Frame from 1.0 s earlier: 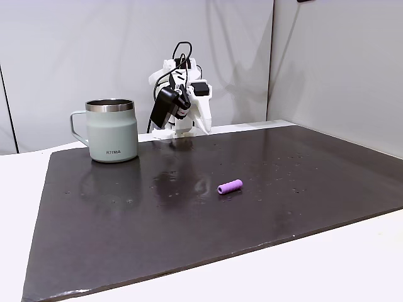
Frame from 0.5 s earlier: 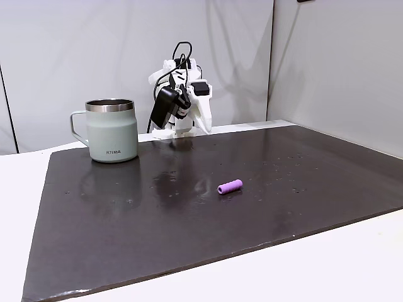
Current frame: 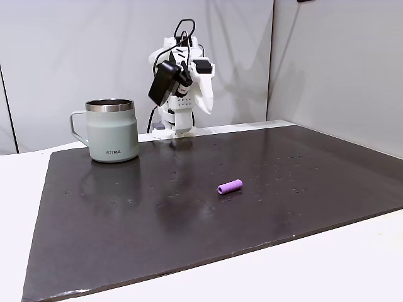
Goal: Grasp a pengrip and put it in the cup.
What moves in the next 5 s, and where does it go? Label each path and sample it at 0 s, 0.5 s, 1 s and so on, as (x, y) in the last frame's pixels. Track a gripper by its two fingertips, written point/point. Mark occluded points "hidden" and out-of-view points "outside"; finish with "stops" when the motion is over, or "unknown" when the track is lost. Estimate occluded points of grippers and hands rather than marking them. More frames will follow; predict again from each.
purple pen grip: (230, 187) (230, 187) (230, 187) (230, 187) (230, 187) (229, 186) (224, 173) (204, 140) (164, 102) (132, 72) hidden
white robot gripper: (208, 114)/(210, 112) (212, 91)/(215, 87) (222, 119)/(233, 116) (224, 146)/(236, 147) (225, 174)/(239, 177) (226, 185)/(237, 190) (223, 173)/(227, 175) (204, 140)/(207, 142) (164, 102)/(166, 103) (131, 71)/(132, 72) (121, 72)/(124, 70)

